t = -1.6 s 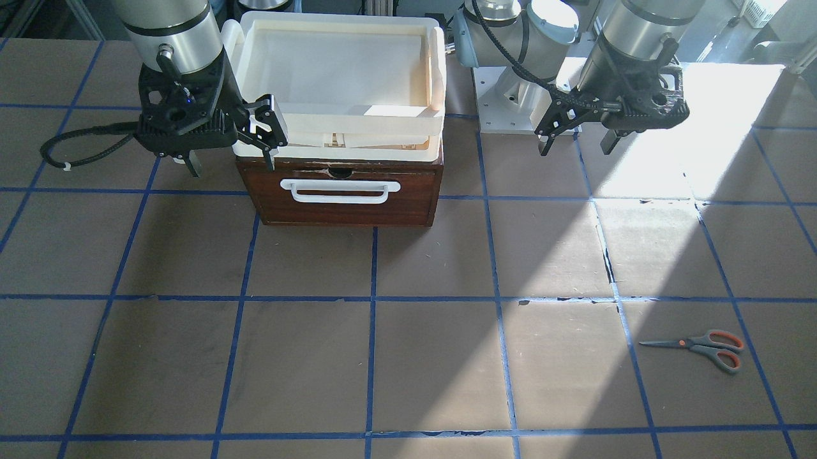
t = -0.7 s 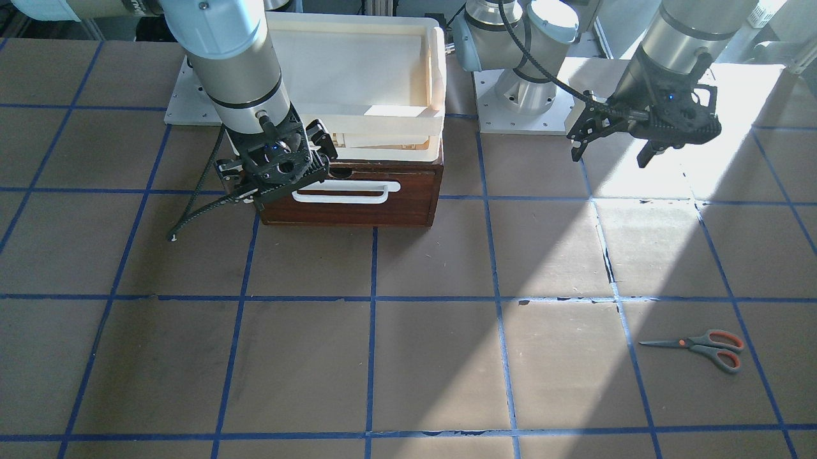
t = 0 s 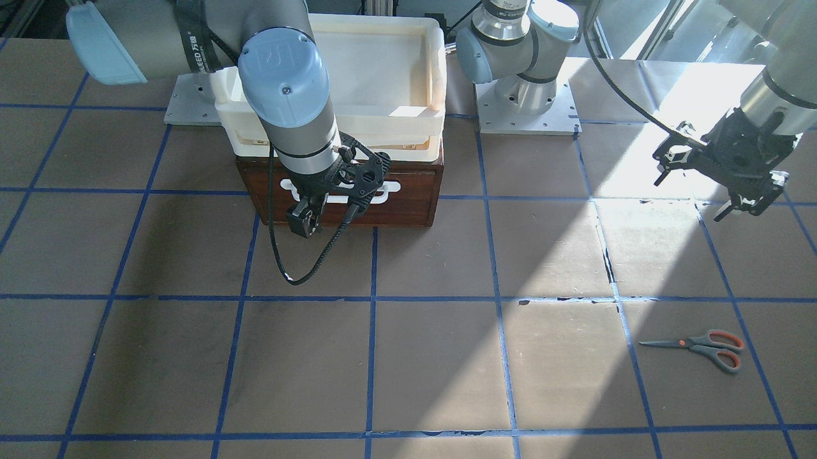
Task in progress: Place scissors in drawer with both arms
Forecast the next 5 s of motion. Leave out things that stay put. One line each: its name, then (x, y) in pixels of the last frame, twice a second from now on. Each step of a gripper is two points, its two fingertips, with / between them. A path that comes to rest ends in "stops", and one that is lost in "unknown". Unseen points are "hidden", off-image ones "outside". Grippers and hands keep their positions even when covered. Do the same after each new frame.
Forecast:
robot's left gripper: (712, 218)/(657, 186) (731, 261)/(689, 220) (730, 307)/(700, 262) (718, 340)/(696, 295) (711, 357)/(693, 312) (709, 362)/(692, 319) (707, 367)/(690, 325) (701, 369)/(685, 328) (699, 366)/(687, 334) (697, 359)/(691, 343) (699, 358)/(693, 342)
robot's right gripper: (342, 180)/(316, 225) (335, 181)/(329, 230) (334, 185)/(337, 234) (337, 190)/(342, 238) (338, 187)/(343, 235) (338, 187)/(344, 234) (337, 189)/(343, 236) (338, 194)/(344, 241) (339, 200)/(345, 246) (339, 206)/(345, 253) (340, 213)/(346, 259)

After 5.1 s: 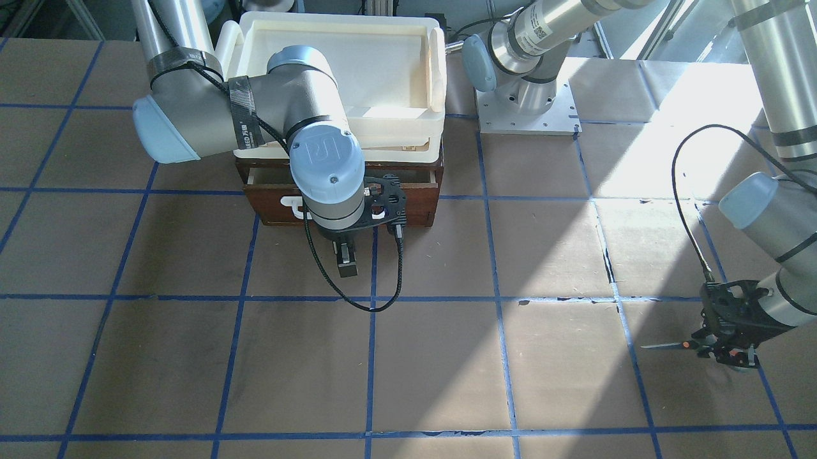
scissors with orange-grey handles: (706, 347) (702, 325) (699, 303) (691, 286) (672, 281) (656, 278) (649, 277) (642, 277) (636, 277) (630, 277) (618, 276)
wooden drawer with white handle: (341, 195) (340, 198) (340, 202) (339, 206) (339, 213) (338, 219) (338, 221) stops
robot's left gripper: (699, 356)/(694, 340) (704, 333)/(698, 316) (701, 304)/(695, 287) (678, 296)/(672, 278) (662, 292)/(657, 274) (653, 287)/(649, 269) (644, 286)/(639, 268) (641, 287)/(637, 268) (637, 287)/(632, 269) (632, 287)/(628, 269) (629, 287)/(625, 269)
robot's right gripper: (340, 214)/(346, 261) (340, 224)/(346, 270) (339, 231)/(344, 278) (338, 246)/(343, 295) (334, 258)/(339, 307) (332, 270)/(337, 321) (335, 278)/(340, 329) (336, 280)/(341, 332) stops

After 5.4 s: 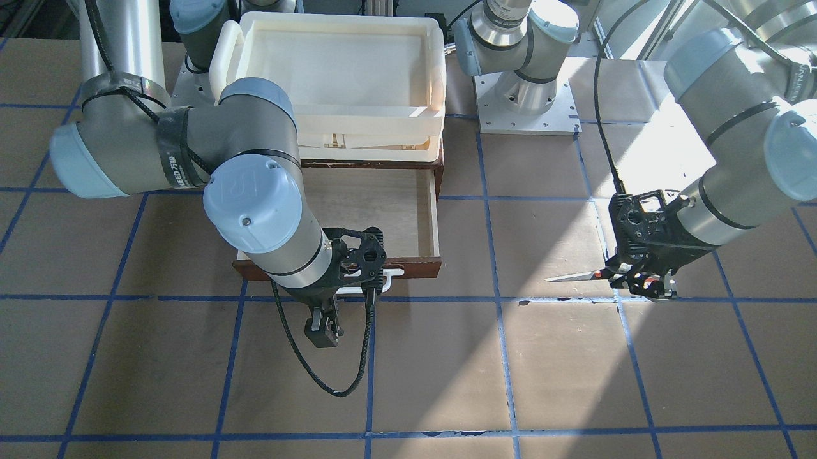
scissors with orange-grey handles: (610, 275) (553, 259) (496, 242) (442, 226) (403, 213) (383, 215) (382, 233) stops
robot's left gripper: (613, 285)/(608, 266) (553, 274)/(549, 256) (486, 254)/(485, 236) (430, 233)/(430, 216) (391, 218)/(392, 202) (372, 221)/(374, 205) (368, 223)/(369, 204) (368, 227)/(365, 181) (434, 230)/(396, 187) (557, 225)/(496, 201) (587, 208)/(524, 201)
robot's right gripper: (338, 274)/(335, 329) (296, 245)/(270, 302) (230, 201)/(174, 248) (216, 181)/(146, 212) (216, 173)/(143, 192) (215, 172)/(142, 186) (216, 170)/(143, 182) (208, 173)/(135, 176) (208, 173)/(137, 170) (210, 164)/(140, 157) (209, 156)/(138, 149)

